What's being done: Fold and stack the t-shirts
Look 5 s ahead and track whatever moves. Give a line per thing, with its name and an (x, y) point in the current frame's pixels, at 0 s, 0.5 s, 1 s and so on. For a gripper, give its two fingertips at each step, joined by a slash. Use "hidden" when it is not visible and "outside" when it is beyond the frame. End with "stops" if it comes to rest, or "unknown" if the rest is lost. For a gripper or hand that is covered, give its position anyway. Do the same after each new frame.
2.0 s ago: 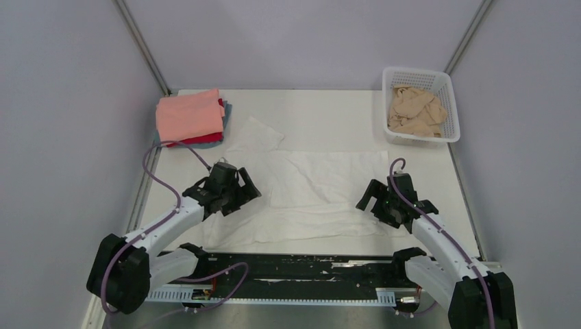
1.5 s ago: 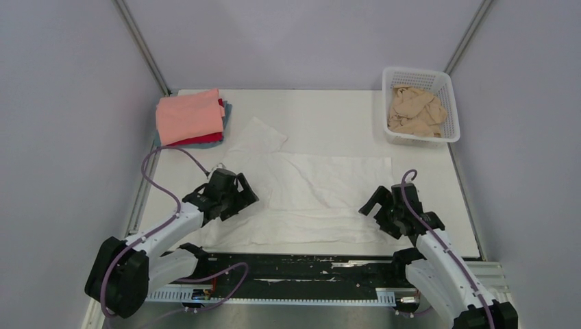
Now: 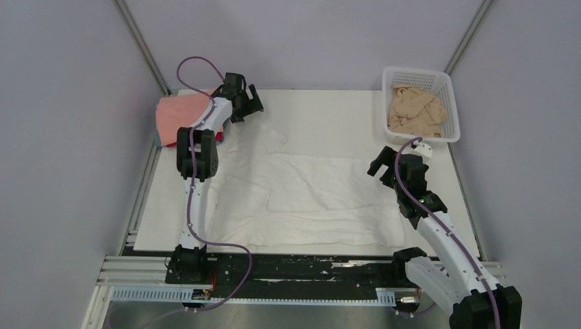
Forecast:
white t-shirt: (297, 195) (297, 195) (297, 195) (297, 195) (297, 195) (298, 197) (299, 199) (304, 205) (307, 211) (304, 213) (302, 214)
robot's left gripper: (245, 119)/(264, 110) (255, 123)/(270, 116) (263, 126)/(263, 126) (258, 130)/(258, 130) (255, 131)/(255, 131) (253, 130)/(253, 130) (249, 140)/(249, 140) (240, 167)/(240, 167) (236, 193)/(236, 193) (235, 222)/(236, 221) (225, 223)/(247, 211)
robot's right gripper: (373, 163)/(398, 175) (373, 162)/(398, 173) (369, 162)/(395, 173) (366, 148)/(389, 155) (376, 154)/(395, 161) (388, 163)/(392, 164) (388, 159)/(389, 159) (386, 162)/(387, 162) (391, 162)/(392, 163) (393, 184)/(397, 185) (376, 181)/(404, 193)

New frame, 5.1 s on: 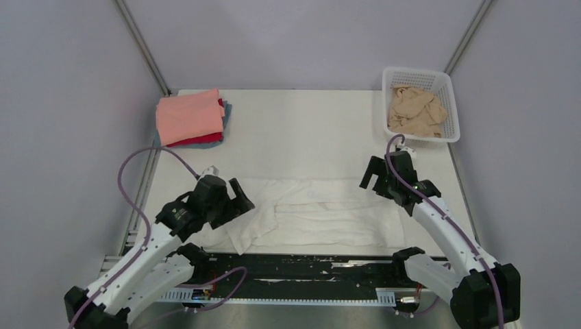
white t-shirt: (302, 214) (302, 207) (309, 177) (291, 183) (288, 175) (288, 175) (288, 175) (288, 175) (288, 175) (290, 176) (289, 157)
robot's left gripper: (231, 218)/(253, 206) (240, 197)/(260, 184) (277, 124)/(294, 116) (290, 120)/(303, 111) (282, 110)/(296, 101) (270, 117)/(293, 112) (250, 230)/(273, 226) (253, 248)/(269, 243) (262, 244)/(262, 244) (265, 241)/(265, 241) (259, 184)/(259, 184)
robot's right gripper: (363, 182)/(390, 192) (342, 189)/(366, 194) (324, 208)/(345, 208) (281, 246)/(296, 236) (298, 224)/(319, 215) (318, 239)/(341, 237) (322, 245)/(339, 244) (321, 243)/(331, 244) (325, 249)/(326, 249) (324, 244)/(325, 244) (315, 180)/(316, 180)

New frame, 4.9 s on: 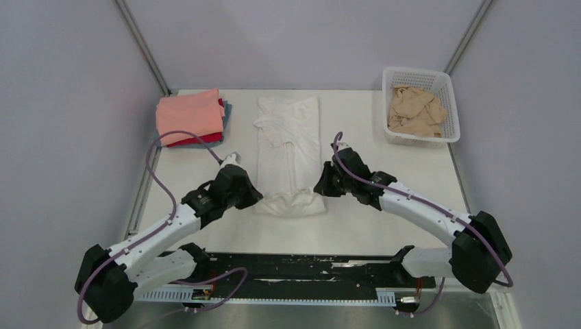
white t-shirt: (289, 158) (288, 149) (287, 145) (287, 145) (287, 145) (287, 145) (285, 151) (288, 174) (284, 189) (277, 191) (276, 189)
robot's left gripper: (260, 195)/(260, 195) (260, 158)/(260, 158) (261, 151)/(261, 151) (245, 146)/(265, 136) (239, 195)/(259, 184) (246, 192)/(258, 185) (255, 190)/(255, 190) (246, 199)/(246, 199) (239, 190)/(239, 190) (239, 172)/(239, 172) (239, 162)/(239, 162)
robot's right gripper: (315, 190)/(316, 190) (317, 154)/(318, 154) (316, 148)/(317, 148) (311, 140)/(334, 144) (313, 183)/(332, 189) (315, 189)/(324, 193) (315, 193)/(316, 193) (311, 218)/(311, 219) (314, 221)/(315, 221) (315, 190)/(316, 190) (318, 179)/(318, 179)

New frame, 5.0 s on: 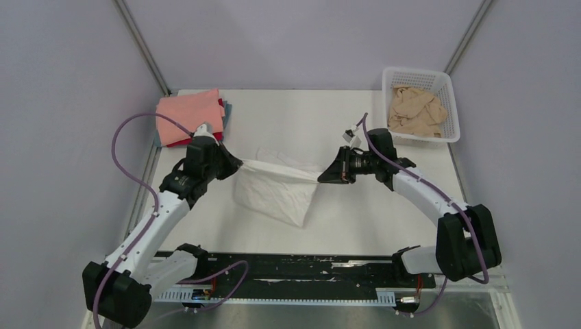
white t-shirt: (276, 189) (279, 186) (278, 183) (275, 186) (278, 185) (281, 184) (285, 183) (273, 171) (235, 138) (213, 113) (207, 106)
robot's left gripper: (240, 161)/(240, 161) (251, 152)/(251, 152) (243, 140)/(263, 129) (252, 173)/(270, 162) (243, 176)/(261, 164) (232, 187)/(252, 176) (256, 179)/(264, 176) (247, 156)/(247, 156) (212, 114)/(212, 114) (202, 82)/(202, 82) (198, 61)/(198, 61)
robot's right gripper: (319, 178)/(319, 179) (322, 173)/(323, 173) (308, 152)/(324, 160) (287, 177)/(302, 182) (295, 171)/(312, 173) (314, 178)/(333, 179) (329, 173)/(349, 177) (337, 177)/(357, 180) (340, 178)/(362, 180) stops

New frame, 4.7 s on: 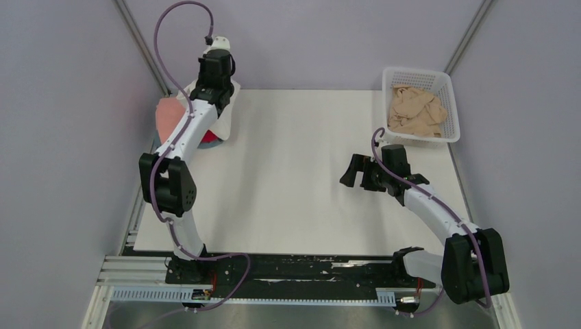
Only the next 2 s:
white t-shirt: (211, 106) (205, 106) (201, 108) (199, 110) (197, 111)
robot's left gripper: (202, 75)/(202, 75) (194, 63)/(194, 63) (177, 89)/(177, 89) (157, 103)/(178, 99) (165, 104)/(188, 92)
robot's right gripper: (341, 180)/(363, 183) (341, 180)/(364, 184) (342, 181)/(365, 184) (342, 182)/(365, 186) (349, 172)/(373, 176)

